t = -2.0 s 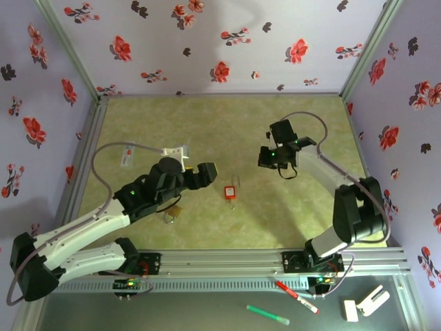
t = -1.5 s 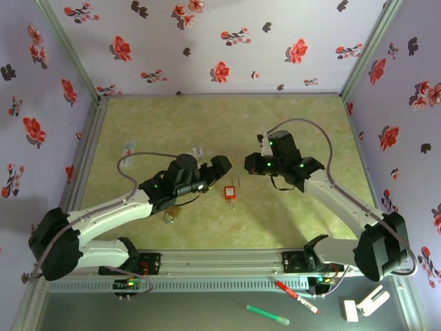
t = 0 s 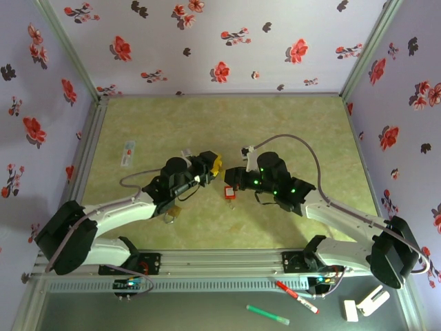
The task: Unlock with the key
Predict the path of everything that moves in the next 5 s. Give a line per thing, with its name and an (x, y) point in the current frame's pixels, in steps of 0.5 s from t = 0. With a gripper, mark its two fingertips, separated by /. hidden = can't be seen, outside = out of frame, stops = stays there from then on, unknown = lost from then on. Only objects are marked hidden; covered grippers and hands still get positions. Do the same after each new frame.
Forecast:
small metal key: (223, 168) (223, 168) (219, 165) (207, 158) (207, 157) (207, 157) (207, 158) (229, 171) (242, 181) stops
robot's left gripper: (220, 161)/(220, 155) (219, 158)/(219, 158) (211, 158)/(211, 158) (201, 149)/(201, 149) (202, 148)/(202, 148) (202, 149)/(202, 149) (201, 150)/(201, 150) (168, 165)/(182, 156) (162, 208)/(182, 208) (164, 211)/(183, 214) (165, 209)/(181, 212)
robot's right gripper: (223, 174)/(223, 174) (223, 174)/(223, 174) (222, 170)/(230, 171) (216, 161)/(218, 166) (208, 161)/(209, 165) (207, 160)/(208, 162) (208, 161)/(208, 161) (232, 170)/(232, 170) (245, 183)/(245, 183) stops

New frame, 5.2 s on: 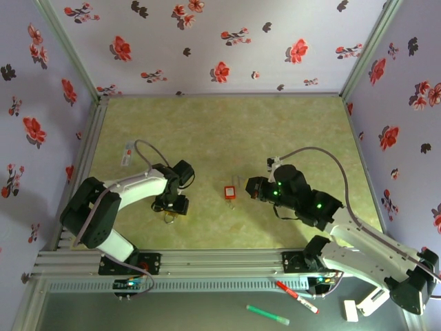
brass padlock: (172, 213) (176, 213) (183, 212) hidden hidden hidden hidden hidden hidden hidden hidden
small metal key: (245, 183) (245, 183) hidden (240, 192) (233, 196) (231, 195) (231, 198) (231, 198) hidden hidden (227, 203)
robot's left gripper: (166, 209)/(181, 212) (169, 211)/(181, 212) (200, 194)/(208, 202) (214, 189)/(215, 202) (219, 189)/(219, 202) (220, 189)/(220, 202) (220, 190)/(221, 203) (221, 190)/(222, 203) (222, 191)/(222, 204) (220, 194)/(221, 206) (218, 196)/(219, 209)
robot's right gripper: (246, 183)/(246, 183) (249, 182)/(249, 182) (254, 185)/(254, 185) (242, 197)/(242, 197) (232, 197)/(232, 197) (230, 198)/(230, 198) (234, 199)/(234, 199) (234, 199)/(234, 199) (233, 199)/(233, 199) (232, 202)/(232, 202) (230, 204)/(230, 204)

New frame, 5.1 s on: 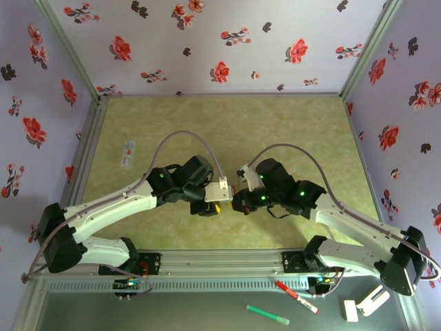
robot's left gripper: (218, 196)/(219, 209) (219, 197)/(220, 209) (222, 199)/(220, 212) (222, 200)/(221, 212) (222, 202)/(220, 215) (222, 209)/(219, 221) (223, 205)/(222, 217) (221, 202)/(222, 214) (220, 204)/(221, 216) (222, 204)/(224, 216) (221, 201)/(221, 213)
robot's right gripper: (229, 204)/(229, 204) (230, 210)/(230, 210) (233, 212)/(233, 212) (233, 212)/(233, 212) (233, 214)/(233, 214) (233, 214)/(233, 214) (233, 209)/(233, 209) (231, 206)/(231, 206) (229, 208)/(229, 208) (226, 210)/(226, 210) (224, 209)/(224, 209)

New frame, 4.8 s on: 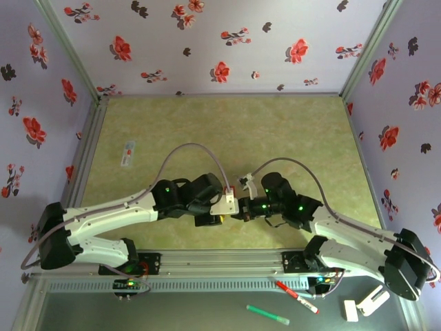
brass padlock: hidden hidden hidden hidden (222, 164) (221, 165) (221, 175) (206, 186) hidden hidden hidden
small metal key: hidden hidden hidden hidden (228, 160) (226, 161) (227, 172) (212, 183) hidden hidden hidden
robot's left gripper: (221, 205)/(222, 217) (225, 191)/(226, 202) (223, 165)/(230, 174) (222, 163)/(231, 169) (223, 164)/(232, 170) (222, 167)/(231, 172) (224, 177)/(231, 183) (204, 184)/(212, 192) (207, 191)/(212, 201) (207, 209)/(209, 221) (195, 181)/(208, 206)
robot's right gripper: (225, 212)/(225, 212) (228, 199)/(228, 199) (243, 179)/(251, 191) (234, 190)/(239, 193) (222, 187)/(223, 188) (226, 182)/(227, 182) (226, 182)/(228, 184) (251, 179)/(255, 184) (256, 188)/(261, 192) (256, 188)/(264, 194) (237, 191)/(257, 193)

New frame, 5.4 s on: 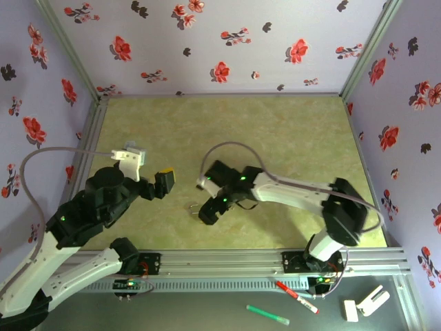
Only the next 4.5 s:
brass padlock: (201, 210) (201, 207) (201, 203) (201, 200) (201, 189) stops
small metal key: hidden hidden hidden (207, 208) (201, 199) stops
robot's left gripper: (144, 161)/(171, 169) (137, 168)/(166, 173) (136, 168)/(165, 173) (136, 166)/(164, 171) (134, 167)/(163, 172) (131, 166)/(160, 170) (136, 164)/(165, 165) (120, 157)/(148, 153) (123, 166)/(148, 165) (118, 149)/(142, 148)
robot's right gripper: (205, 217)/(220, 200) (206, 227)/(211, 206) (206, 223)/(210, 209) (200, 208)/(206, 202) (197, 194)/(205, 193) (190, 188)/(207, 187) (241, 152)/(268, 153) (297, 158)/(324, 165) (303, 167)/(327, 174) (306, 146)/(329, 153)

